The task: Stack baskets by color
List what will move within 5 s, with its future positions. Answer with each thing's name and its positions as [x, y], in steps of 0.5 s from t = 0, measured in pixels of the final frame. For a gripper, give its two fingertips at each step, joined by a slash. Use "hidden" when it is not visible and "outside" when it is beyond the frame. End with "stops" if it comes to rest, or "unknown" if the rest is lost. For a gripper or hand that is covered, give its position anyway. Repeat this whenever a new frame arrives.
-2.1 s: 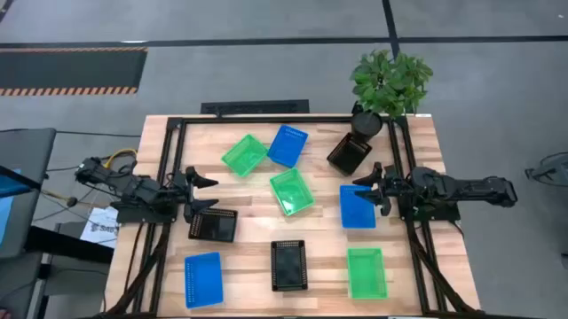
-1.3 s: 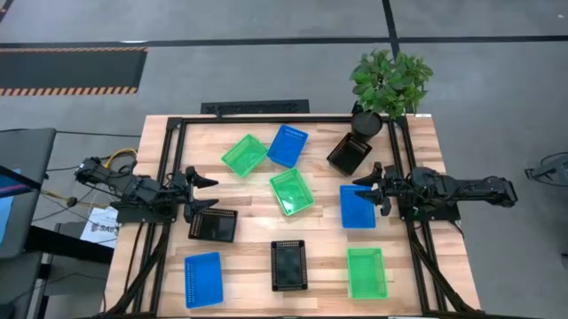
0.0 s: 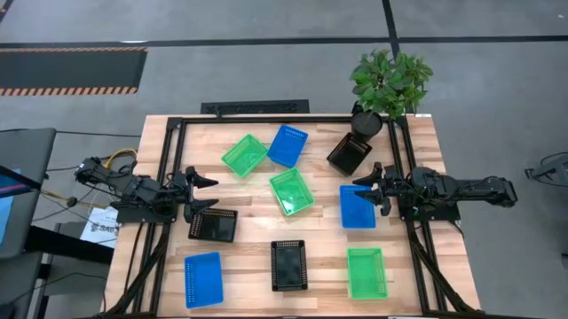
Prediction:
robot's left gripper: [218, 184]/[219, 200] [219, 186]/[218, 199] [216, 178]/[217, 181] [210, 168]/[212, 167] [207, 164]/[210, 163] [210, 165]/[210, 164] [200, 154]/[189, 153] [179, 127]/[170, 131] [182, 121]/[179, 124] [206, 137]/[201, 146] [234, 131]/[241, 137]
robot's right gripper: [353, 193]/[352, 183] [353, 193]/[352, 183] [353, 193]/[352, 183] [354, 190]/[352, 183] [353, 185]/[352, 180] [354, 174]/[354, 171] [366, 156]/[362, 154] [408, 123]/[405, 116] [382, 119]/[391, 116] [375, 133]/[385, 129] [374, 147]/[385, 145]

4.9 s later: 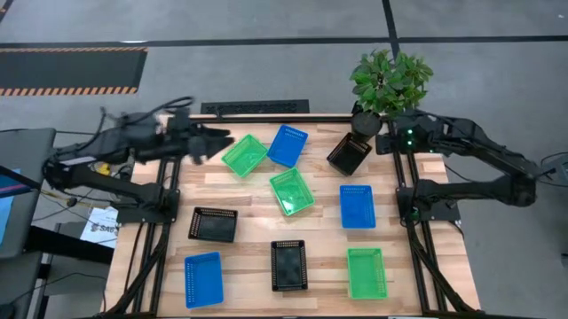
blue plastic basket: [358, 206] [358, 206] [358, 206] [358, 206] [358, 206] [358, 206] [355, 209] [343, 201] [314, 162] [291, 132] [290, 137]
robot's left gripper: [230, 131]/[235, 138] [245, 130]/[254, 135] [237, 120]/[245, 124] [242, 126]/[249, 129] [246, 119]/[249, 121] [230, 92]/[232, 101] [222, 110]/[225, 117] [214, 108]/[214, 115] [207, 99]/[207, 103] [211, 106]/[213, 109] [209, 104]/[213, 107]
robot's right gripper: [375, 144]/[386, 143] [366, 171]/[377, 168] [365, 190]/[377, 187] [369, 196]/[382, 193] [369, 212]/[381, 210] [363, 210]/[375, 209] [368, 210]/[369, 210] [359, 208]/[360, 208] [318, 166]/[318, 166] [292, 141]/[292, 141] [297, 146]/[298, 146]

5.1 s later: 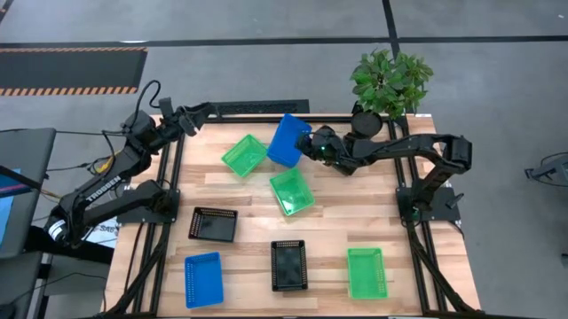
green plastic basket: [292, 191] [292, 191] [292, 192] [293, 193] [294, 193] [295, 193] [295, 193] [297, 193] [299, 196] [285, 174] [262, 135]
robot's left gripper: [209, 103]/[212, 106] [207, 102]/[211, 104] [206, 102]/[211, 103] [206, 102]/[210, 103] [206, 102]/[210, 103] [212, 108]/[215, 109] [221, 115]/[225, 117] [216, 131]/[227, 133] [218, 134]/[230, 136] [218, 134]/[228, 134] [218, 115]/[221, 119]
robot's right gripper: [298, 147]/[299, 147] [302, 149]/[303, 150] [299, 151]/[301, 152] [300, 149]/[302, 150] [298, 143]/[305, 147] [311, 175]/[318, 176] [307, 197]/[316, 196] [305, 200]/[313, 199] [314, 206]/[315, 206] [294, 181]/[295, 181] [272, 149]/[272, 149]

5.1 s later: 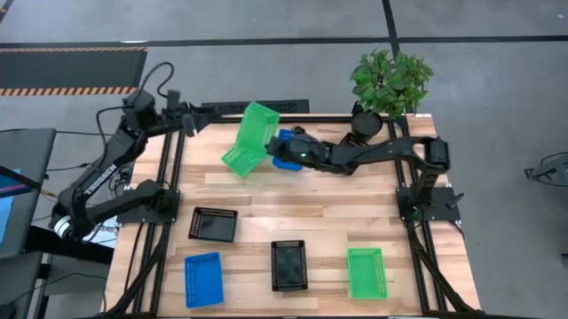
green plastic basket: [257, 128] [253, 129] [249, 137] [237, 144] [241, 148] stops
robot's left gripper: [214, 109]/[218, 114] [208, 102]/[212, 106] [205, 103]/[208, 106] [202, 109]/[206, 111] [201, 108]/[204, 110] [200, 107]/[204, 109] [200, 107]/[204, 109] [201, 108]/[204, 110] [199, 123]/[210, 124] [215, 131]/[228, 132] [224, 141]/[236, 143]
robot's right gripper: [265, 148]/[265, 148] [262, 143]/[263, 143] [251, 158]/[252, 159] [248, 160]/[249, 160] [250, 165]/[251, 165] [252, 163]/[254, 164] [252, 159]/[256, 161] [248, 158]/[257, 158] [260, 150]/[268, 147] [287, 162]/[295, 159] [295, 172]/[303, 169]

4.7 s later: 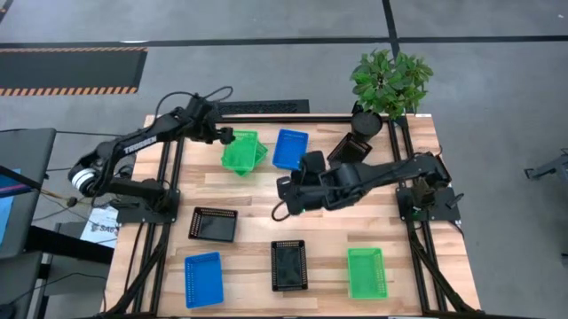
green plastic basket: [240, 150] [239, 150] [236, 149] [237, 153] [238, 157] [240, 150] [235, 139] [236, 139] stops
green plastic basket: [245, 156] [245, 156] [243, 154] [243, 156] [242, 158] [240, 152] [238, 148] stops
robot's left gripper: [221, 138]/[234, 139] [223, 140]/[233, 143] [226, 142]/[228, 142] [235, 131]/[235, 131] [240, 141]/[240, 141] [238, 138]/[238, 138] [230, 126]/[230, 126] [229, 127]/[229, 127] [233, 130]/[233, 130] [232, 129]/[233, 130] [226, 125]/[231, 127]

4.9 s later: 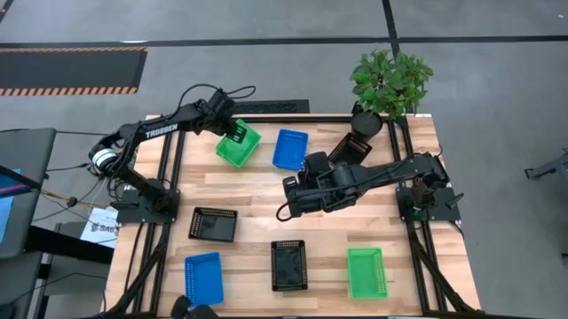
robot's left gripper: [230, 128]/[235, 130] [225, 129]/[228, 131] [230, 132]/[230, 132] [231, 131]/[231, 131] [230, 138]/[230, 138] [231, 138]/[231, 138] [233, 141]/[237, 142] [235, 129]/[244, 132] [241, 127]/[248, 128] [236, 124]/[240, 126] [217, 125]/[221, 126]
robot's right gripper: [303, 168]/[310, 165] [303, 167]/[310, 164] [303, 165]/[310, 163] [303, 165]/[310, 163] [304, 165]/[311, 163] [304, 165]/[311, 163] [305, 165]/[312, 162] [306, 164]/[313, 161] [318, 164]/[325, 162] [322, 194]/[327, 190] [313, 244]/[323, 237]

